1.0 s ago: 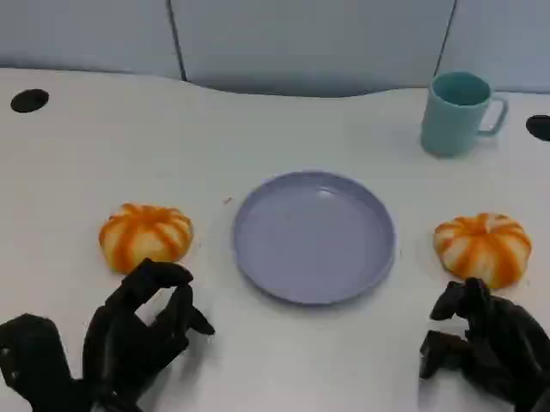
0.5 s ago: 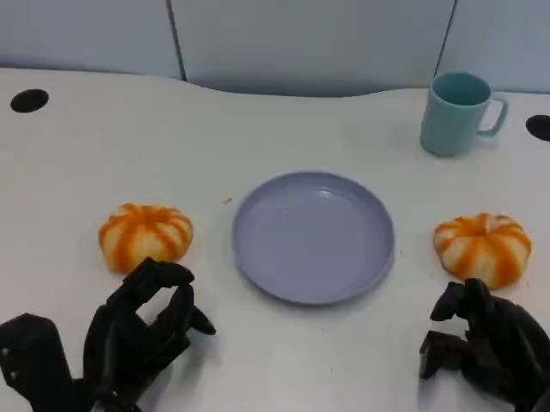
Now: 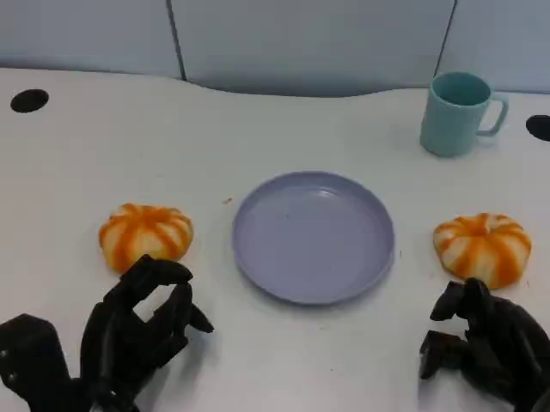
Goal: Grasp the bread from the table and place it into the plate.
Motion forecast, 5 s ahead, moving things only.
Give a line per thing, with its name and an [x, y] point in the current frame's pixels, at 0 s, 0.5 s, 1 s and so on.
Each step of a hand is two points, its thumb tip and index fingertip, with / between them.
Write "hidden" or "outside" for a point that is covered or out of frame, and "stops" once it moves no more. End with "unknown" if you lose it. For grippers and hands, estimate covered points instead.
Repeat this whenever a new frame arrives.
orange striped bread roll: [145, 238] [145, 238] [145, 238] [145, 238] [145, 238] [148, 238] [150, 238] [153, 240] [160, 233] [166, 225] [191, 187]
left black robot hand: [185, 286]/[191, 275] [198, 278]/[208, 229] [169, 300]/[193, 203] [139, 288]/[178, 188] [138, 280]/[168, 194] [146, 278]/[174, 199] [163, 284]/[182, 211] [163, 279]/[183, 216] [169, 268]/[185, 216] [175, 258]/[188, 215] [195, 220]/[210, 177]
right black robot hand: [425, 377]/[433, 318] [422, 379]/[431, 322] [420, 379]/[431, 322] [417, 377]/[427, 320] [415, 376]/[426, 319] [417, 379]/[428, 321] [419, 391]/[430, 332] [422, 397]/[432, 336] [425, 396]/[435, 336] [427, 396]/[438, 336] [422, 388]/[433, 329]

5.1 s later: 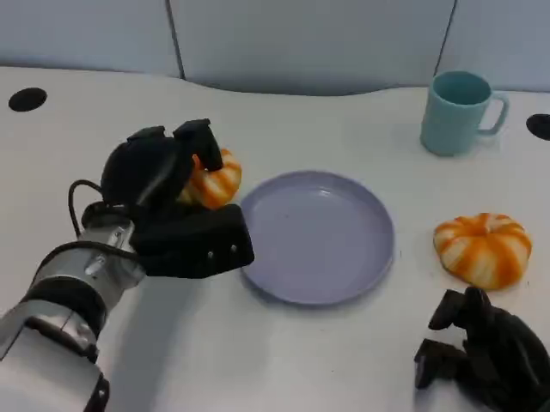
orange striped bread roll: [197, 178] [250, 171] [294, 217] [306, 232] [309, 240] [306, 246] stops
left black robot hand: [199, 211]/[216, 167] [245, 206]/[268, 161] [282, 249]/[314, 212] [291, 263]/[332, 225] [292, 266]/[342, 214] [292, 260]/[334, 184] [277, 240]/[300, 154] [235, 222]/[243, 142] [185, 248]/[197, 207] [182, 283]/[190, 264] [188, 291]/[195, 276]
right black robot hand: [420, 386]/[431, 327] [417, 384]/[429, 325] [415, 388]/[426, 328] [414, 392]/[424, 332] [413, 395]/[423, 335] [411, 395]/[420, 334] [411, 390]/[420, 328] [416, 387]/[425, 327] [414, 390]/[424, 330] [414, 393]/[423, 333] [419, 391]/[428, 331]

